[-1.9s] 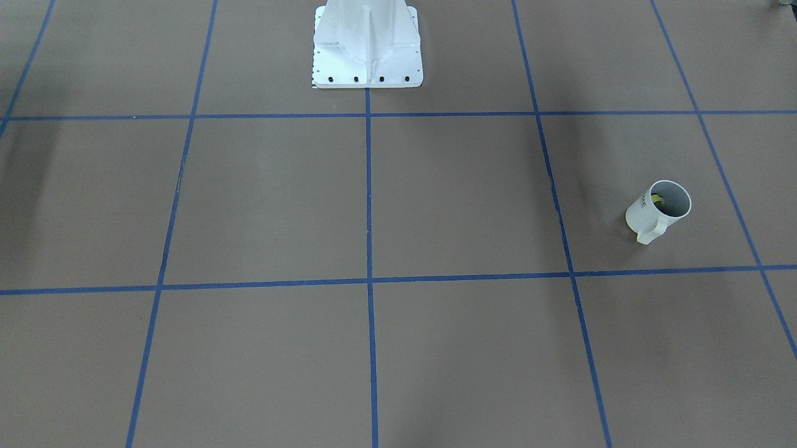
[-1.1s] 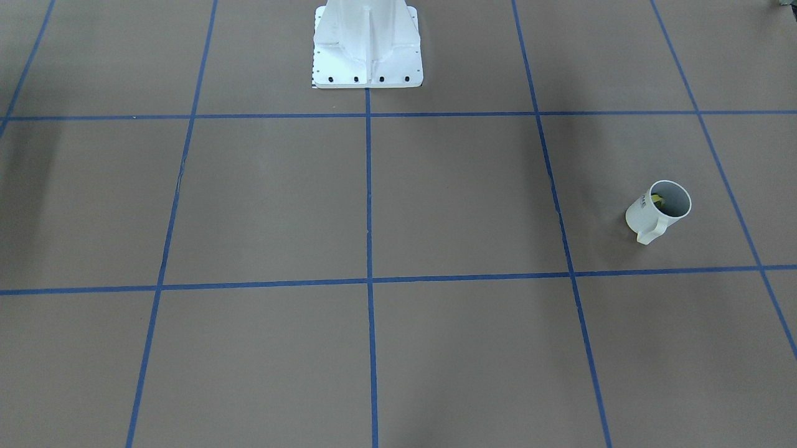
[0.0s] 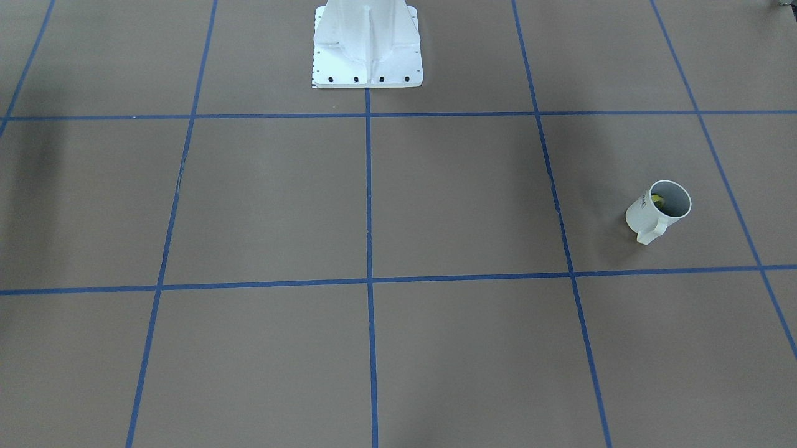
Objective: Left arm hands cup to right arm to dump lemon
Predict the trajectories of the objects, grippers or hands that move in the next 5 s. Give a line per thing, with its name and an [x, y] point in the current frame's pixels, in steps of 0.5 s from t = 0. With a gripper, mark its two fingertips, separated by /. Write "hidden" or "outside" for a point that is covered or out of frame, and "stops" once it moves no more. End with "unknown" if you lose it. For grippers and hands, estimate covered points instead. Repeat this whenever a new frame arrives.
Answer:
white mug: [658, 212] [658, 212] [658, 212] [658, 212] [658, 212] [658, 212] [656, 212] [652, 213] [641, 218] [611, 233] [576, 246]
robot's left gripper: outside outside [764, 188]/[717, 182] [725, 190]/[682, 187] [710, 200]/[671, 197] [693, 207]/[674, 205] [683, 206]/[681, 206] [675, 192]/[674, 192] [682, 218]/[681, 217] [665, 233]/[663, 233] [606, 232]/[605, 232]
robot's right gripper: outside outside outside outside outside outside outside outside outside [62, 262]/outside [224, 268]/[161, 303]

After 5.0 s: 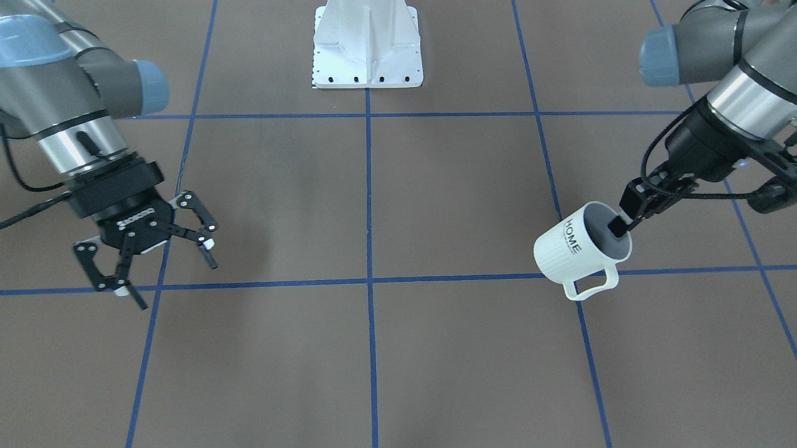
white mug: [583, 246] [498, 242] [453, 233] [412, 224] [393, 217] [383, 211] [377, 204] [371, 197] [365, 191] [362, 183] [358, 179]
yellow-green lemon: hidden hidden hidden [402, 221] [395, 217] [385, 210] [378, 203] [373, 197] [368, 191] [364, 184] [360, 181]
robot's left gripper: [614, 232]/[612, 232] [527, 225]/[526, 226] [465, 216]/[464, 216] [440, 210]/[439, 210] [414, 197]/[412, 197] [410, 194]/[409, 195] [403, 188]/[401, 188] [399, 183]/[397, 184] [395, 178]/[393, 178] [389, 165]/[387, 165] [388, 162]/[386, 162]
robot's right gripper: [213, 269]/[149, 305] [307, 248]/[248, 273] [358, 214]/[312, 237] [374, 196]/[336, 218] [384, 182]/[346, 200] [381, 182]/[343, 201] stops

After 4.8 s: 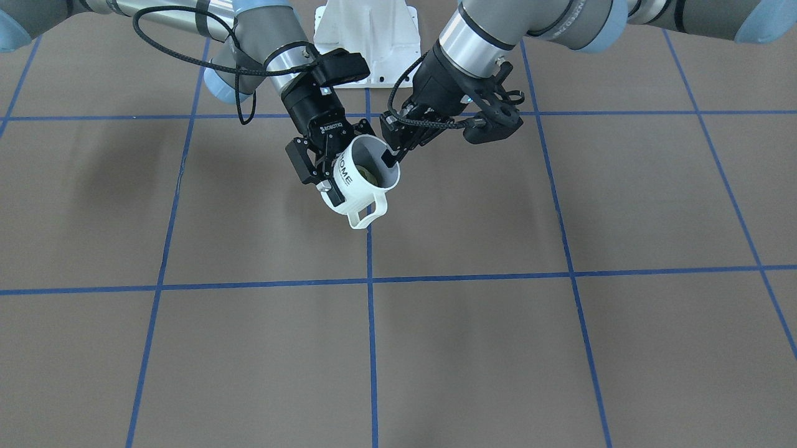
white mug: [360, 178] [355, 182] [347, 188] [311, 218] [240, 205] [168, 191] [94, 171] [47, 156] hidden hidden hidden
yellow-green lemon: [362, 179] [356, 183] [347, 189] [311, 219] [246, 207] [180, 194] [107, 173] [57, 156] hidden hidden hidden
robot's left gripper: [388, 163]/[387, 163] [393, 161]/[382, 162] [452, 160]/[406, 162] [553, 189]/[505, 188] [662, 211]/[611, 202] [755, 217]/[699, 204] outside/[742, 213] stops
robot's right gripper: [378, 188]/[342, 205] [376, 190]/[336, 209] [370, 194]/[328, 213] [337, 226]/[288, 244] [291, 246]/[236, 260] [214, 219]/[156, 232] [141, 178]/[83, 192] [60, 164]/[9, 179] outside outside outside

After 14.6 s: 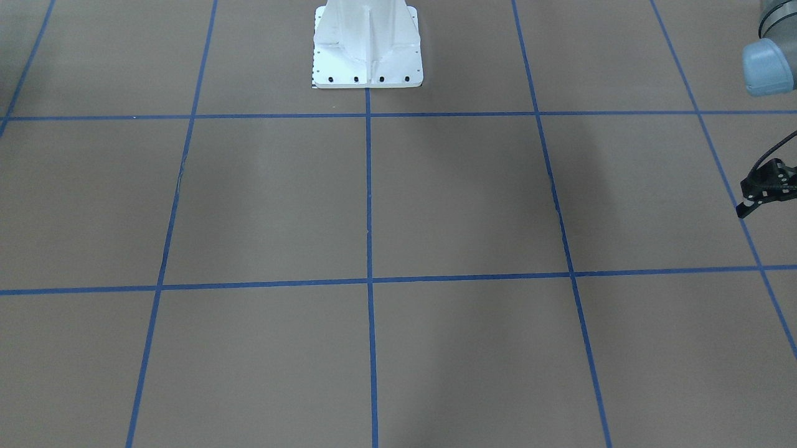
white mug: hidden hidden hidden [55, 256] [146, 257] [241, 257] [291, 258] [321, 254] [340, 245] [350, 240] [351, 239]
robot's left gripper: outside/[740, 215] outside/[740, 214] [796, 228]/[740, 214] [793, 230]/[736, 218] [719, 245]/[664, 234] [601, 236]/[550, 231] [523, 232]/[471, 231] [469, 238]/[418, 243] [422, 230]/[376, 236] [399, 228]/[372, 231] [387, 222]/[366, 224]
robot's right gripper: outside outside outside [95, 259]/[30, 282] [226, 267]/[173, 291] [280, 262]/[231, 285] [317, 272]/[270, 294] [348, 259]/[305, 279] [364, 252]/[323, 268] [371, 249]/[329, 265] [372, 247]/[331, 263]

